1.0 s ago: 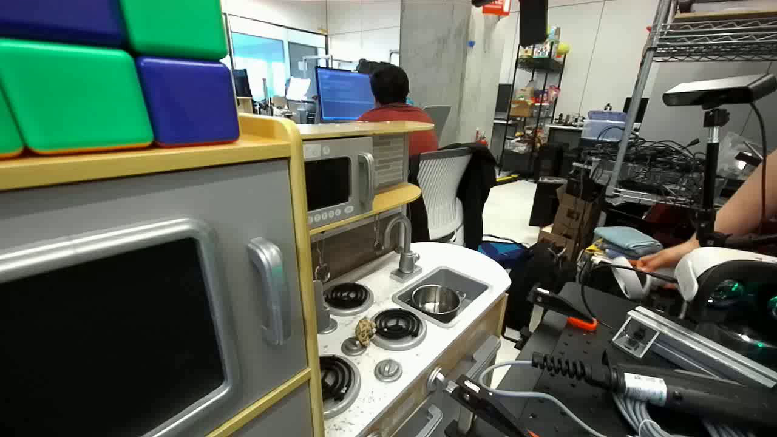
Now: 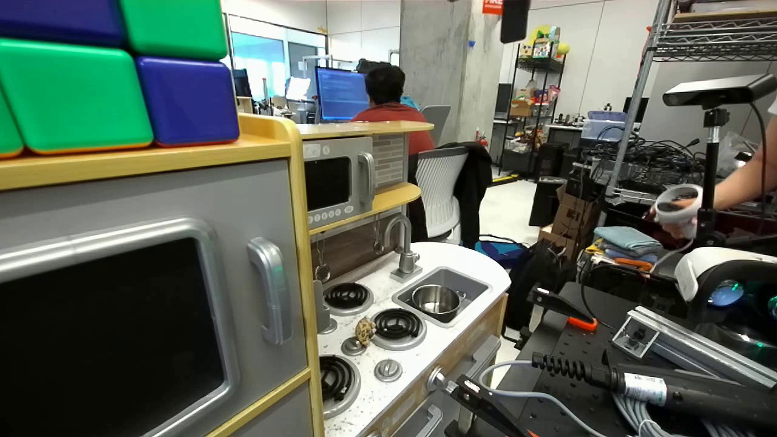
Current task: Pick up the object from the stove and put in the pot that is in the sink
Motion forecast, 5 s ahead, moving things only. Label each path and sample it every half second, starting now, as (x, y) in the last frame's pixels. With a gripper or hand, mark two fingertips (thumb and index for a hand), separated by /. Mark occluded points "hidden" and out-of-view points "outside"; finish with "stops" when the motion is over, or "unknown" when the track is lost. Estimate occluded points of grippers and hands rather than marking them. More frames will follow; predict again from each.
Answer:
small spotted tan toy: (365, 330) (365, 330) (365, 330) (365, 330) (365, 330) (365, 330) (365, 330) (362, 327) (359, 324) (359, 320) (412, 289)
white VR controller: (679, 211) hidden hidden hidden hidden hidden hidden hidden hidden (660, 301) (655, 299)
operator's hand: (664, 206)/(651, 215) outside outside outside outside outside outside outside outside (664, 296)/(659, 312) (660, 294)/(654, 309)
gripper: (510, 40)/(462, 2) (469, 163)/(408, 155) (473, 254)/(420, 249) (466, 296)/(421, 288) (420, 299)/(381, 289) (372, 303)/(331, 294) (378, 333)/(337, 326) (381, 336)/(340, 329) (387, 337)/(355, 333) (358, 322)/(350, 321) (385, 290)/(380, 289)

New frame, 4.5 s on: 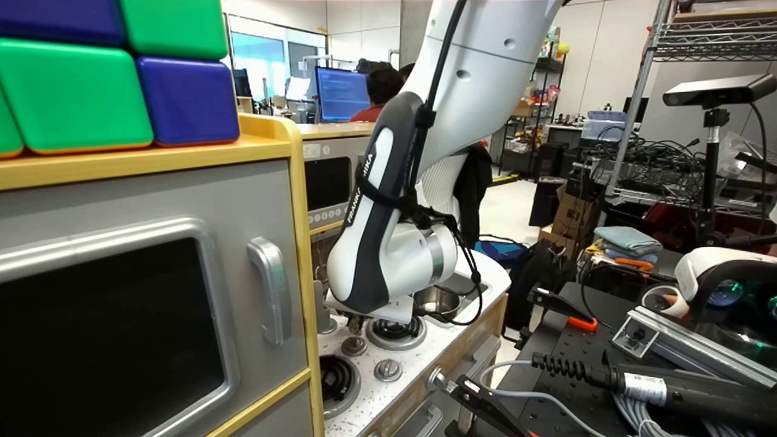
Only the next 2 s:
small spotted tan toy: (356, 322) (409, 291) (462, 261) (470, 249) (447, 249)
white VR controller: (660, 301) (655, 300) (650, 298) (643, 299) (634, 300)
operator's hand: (664, 296)/(659, 312) (661, 294)/(655, 309) (657, 291)/(650, 307) (650, 293)/(644, 307) (641, 299)/(638, 309)
gripper: (361, 325)/(351, 323) (380, 292)/(374, 290) (462, 261)/(458, 259) (485, 248)/(481, 246) (456, 253)/(453, 251)

